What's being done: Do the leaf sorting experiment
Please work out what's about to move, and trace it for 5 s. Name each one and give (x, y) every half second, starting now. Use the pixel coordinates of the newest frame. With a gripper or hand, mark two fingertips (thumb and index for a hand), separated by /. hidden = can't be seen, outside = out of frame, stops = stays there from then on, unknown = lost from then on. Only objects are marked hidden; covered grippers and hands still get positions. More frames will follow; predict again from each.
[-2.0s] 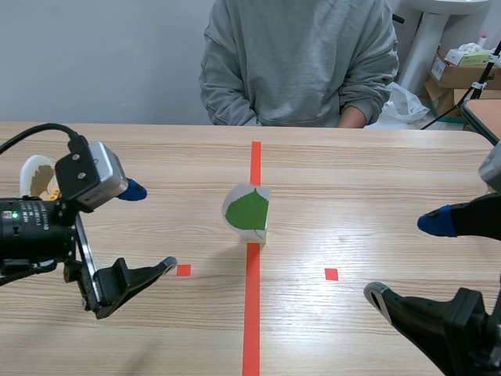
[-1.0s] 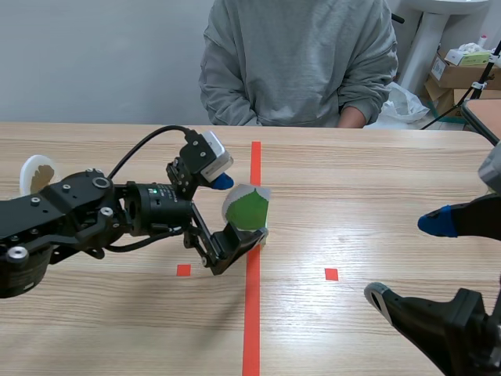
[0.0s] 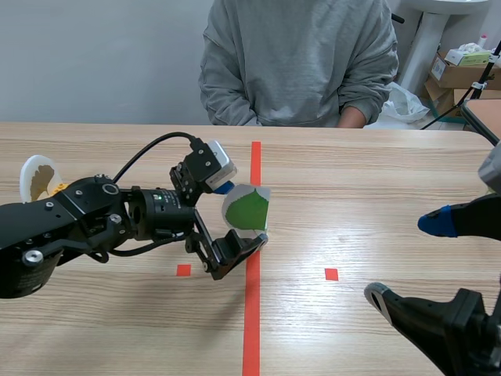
broad green leaf card on block: (247, 213) (247, 213) (245, 209) (237, 198) (225, 184) (151, 183) (59, 181) (56, 195) (55, 200) stops
hand on the right: outside outside (233, 72)/(234, 89) (227, 90)/(228, 105) (215, 120)/(217, 132) (211, 120)/(214, 132) (210, 120)/(213, 132) (209, 120)/(212, 132) outside outside outside
robot's left gripper: (236, 191)/(266, 233) (243, 199)/(256, 219) (250, 205)/(250, 205) (252, 205)/(252, 205) (232, 183)/(232, 183) (159, 181)/(159, 181) (70, 179)/(70, 179) (60, 205)/(60, 205) (57, 200)/(57, 200) (26, 196)/(87, 203) (30, 182)/(95, 195)
robot's right gripper: (374, 293)/(419, 229) (374, 293)/(419, 229) (374, 293)/(419, 229) (374, 293)/(419, 229) (374, 293)/(418, 228) (374, 292)/(418, 228) (374, 292)/(418, 228) (370, 283)/(416, 222) stops

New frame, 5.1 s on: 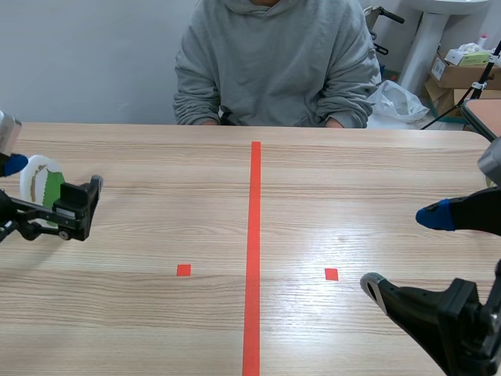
white card with branching needle leaf: hidden hidden hidden hidden (280, 131) (259, 178) (254, 204) stops
hand on the left: outside outside outside outside (276, 133)/(268, 144) (263, 197)/(243, 206) (261, 221)/(237, 227) (265, 211)/(227, 223) (281, 123)/(272, 128) outside outside
robot's left gripper: (30, 162)/(98, 178) (94, 121)/(155, 163) (136, 178)/(186, 245) (125, 218)/(177, 281) (111, 223)/(164, 283) (98, 213)/(151, 268) stops
robot's right gripper: (370, 283)/(416, 222) (370, 283)/(416, 222) (370, 284)/(417, 223) (372, 290)/(418, 228) (378, 302)/(423, 242) stops

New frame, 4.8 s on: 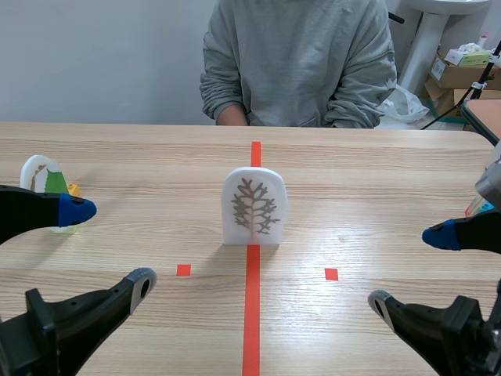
white card with branching needle leaf: (254, 207) (254, 207) (254, 207) (254, 207) (254, 207) (254, 207) (254, 207) (254, 207) (254, 207) (262, 198) (320, 169)
robot's left gripper: (98, 213)/(151, 269) (98, 213)/(151, 269) (98, 213)/(151, 269) (96, 212)/(150, 268) (92, 210)/(148, 266) (89, 207)/(147, 259) stops
robot's right gripper: (377, 300)/(423, 241) (379, 304)/(424, 244) (389, 270)/(432, 207) (370, 232)/(403, 181) (330, 213)/(354, 162) (277, 200)/(299, 152) (249, 222)/(274, 176) (246, 220)/(264, 188) (252, 206)/(255, 200) (252, 205)/(254, 202) (317, 154)/(319, 153)

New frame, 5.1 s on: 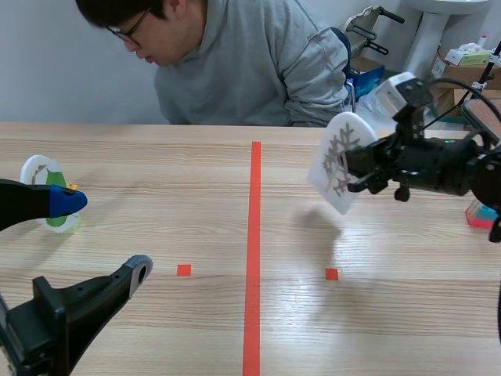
white card with branching needle leaf: (344, 162) (459, 179) (473, 220) stops
dark green oval leaf on block: hidden hidden hidden hidden hidden hidden hidden hidden (257, 55) (263, 180) (254, 210)
hand on the left: outside outside outside outside outside outside outside (259, 128)/(252, 137) (266, 66)/(264, 82) (273, 208)/(247, 215) (267, 232)/(238, 231)
robot's right gripper: (340, 156)/(343, 154) (458, 168)/(461, 168) (476, 208)/(480, 208) (463, 206)/(494, 210) (447, 206)/outside (499, 212)/outside (482, 182)/outside (423, 234)/(467, 184) (373, 297)/(409, 231) (372, 295)/(408, 229) (369, 290)/(406, 225)

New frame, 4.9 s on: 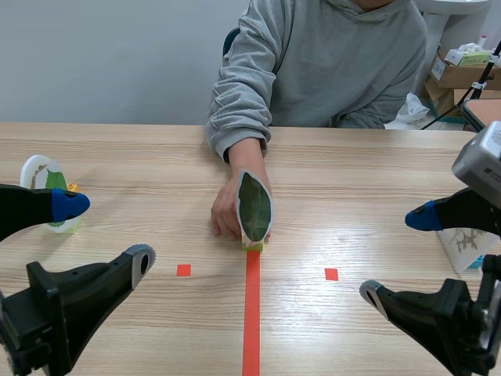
hand on the left: (268, 237)/(240, 237) (266, 213)/(233, 206) outside outside outside outside outside outside outside outside outside
robot's left gripper: (91, 205)/(149, 246) (91, 205)/(149, 246) (91, 205)/(149, 246) (91, 206)/(149, 247) (91, 206)/(149, 247) (91, 206)/(149, 247) (91, 205)/(149, 246) (104, 204)/(149, 251) (131, 209)/(164, 256) (199, 199)/(231, 241) (224, 200)/(259, 235)

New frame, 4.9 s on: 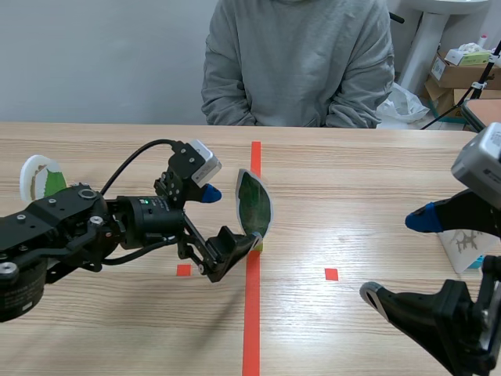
dark green oval leaf on block: (254, 210) (254, 210) (254, 210) (254, 212) (253, 215) (209, 178) (160, 186) (112, 195) (102, 202) (106, 203) (111, 205)
robot's left gripper: (221, 198)/(256, 233) (234, 200)/(271, 235) (247, 207)/(264, 223) (256, 214)/(256, 214) (257, 215)/(257, 215) (214, 178)/(214, 178) (131, 173)/(131, 173) (104, 189)/(104, 189) (102, 202)/(102, 202) (88, 196)/(117, 201) (87, 178)/(129, 184)

